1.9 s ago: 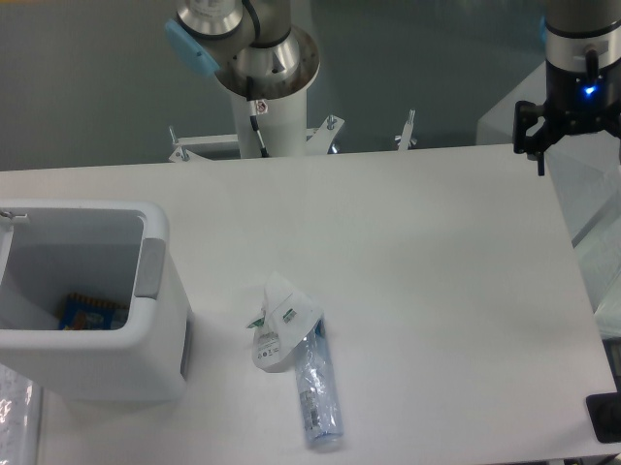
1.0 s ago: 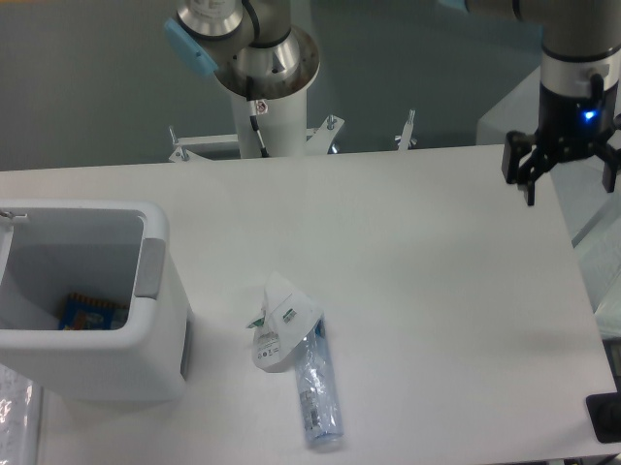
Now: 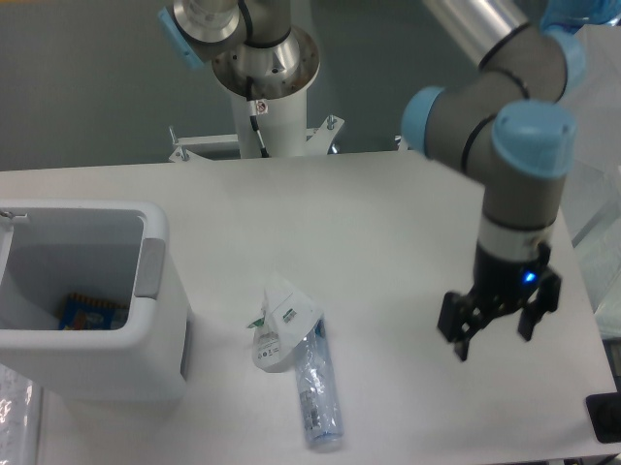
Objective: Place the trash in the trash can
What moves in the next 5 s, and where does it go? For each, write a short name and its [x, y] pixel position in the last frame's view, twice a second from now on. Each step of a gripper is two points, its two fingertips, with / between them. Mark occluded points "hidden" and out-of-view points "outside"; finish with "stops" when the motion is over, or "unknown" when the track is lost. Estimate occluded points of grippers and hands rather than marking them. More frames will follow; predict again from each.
clear plastic bottle: [317, 381] [317, 381] [317, 381] [317, 381] [317, 381] [317, 381] [317, 381] [319, 380] [321, 380] [323, 378] [344, 375]
gripper: [528, 339]/[466, 355] [469, 371]/[411, 388] [409, 405]/[350, 416] [372, 418]/[314, 425] [359, 423]/[303, 429] [357, 424]/[301, 430] [356, 424]/[301, 430] [351, 424]/[306, 429] [347, 425]/[309, 429] [347, 425]/[310, 429] [365, 423]/[328, 426]

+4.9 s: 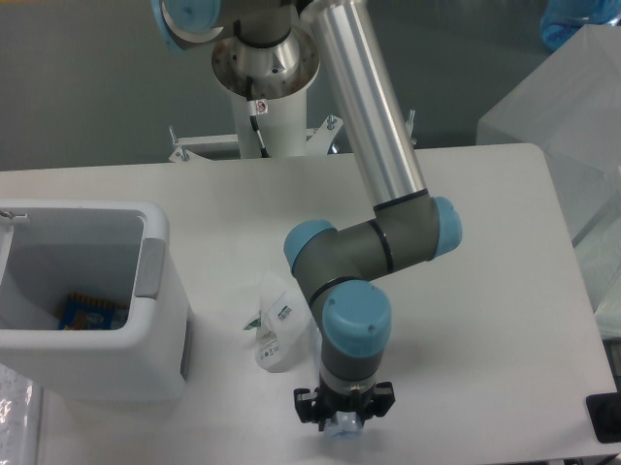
clear plastic bottle: [333, 375] [384, 375] [449, 382] [464, 375] [431, 349] [337, 301] [169, 274] [69, 273] [61, 286] [79, 301] [95, 314]
white plastic wrapper: [280, 322] [299, 328] stops
gripper: [356, 425]/[320, 427] [420, 430]/[378, 435] [496, 437]/[446, 442] [542, 431]/[487, 440] [506, 395]/[444, 402] [389, 342]/[317, 344] [169, 314]/[96, 304] [52, 316]/outside [3, 331]/outside [16, 344]/outside [49, 343]/outside

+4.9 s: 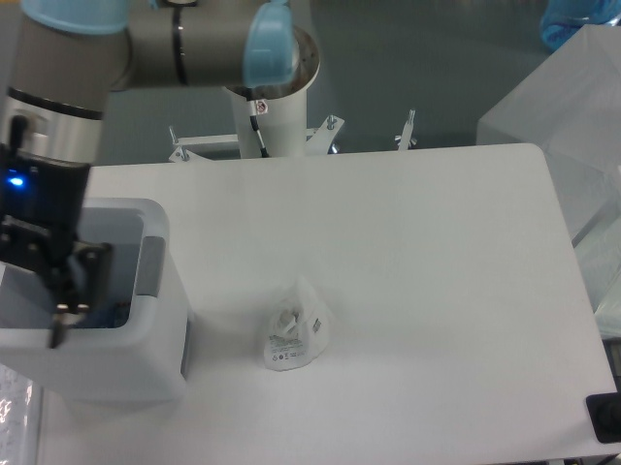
white plastic wrapper: [299, 328] [299, 328] [299, 328] [299, 328] [299, 328] [299, 328] [299, 330] [300, 333] [305, 346] [319, 370] [341, 395]
gripper: [39, 341]/outside [298, 312]/[219, 309] [395, 288]/[330, 293] [385, 279]/[327, 279] [358, 282]/[303, 280] [337, 303]/[286, 297] [329, 313]/[280, 307] [315, 319]/[293, 316] [311, 324]/[305, 324] [326, 342]/[321, 342] [355, 380]/[348, 381]

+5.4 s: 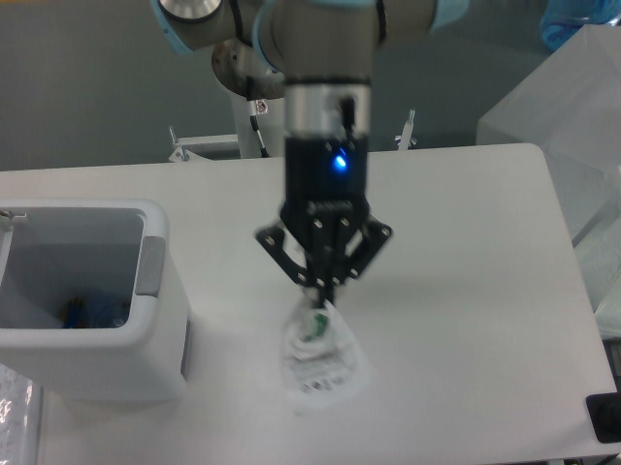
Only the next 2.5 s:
white plastic wrapper: [323, 356] [189, 295] [71, 278] [56, 289] [68, 302] [70, 304]
gripper: [337, 319]/[328, 321] [209, 263]/[199, 262] [75, 247]/[63, 244] [80, 259]/[55, 252] [112, 250]/[30, 228] [372, 248]/[299, 260]

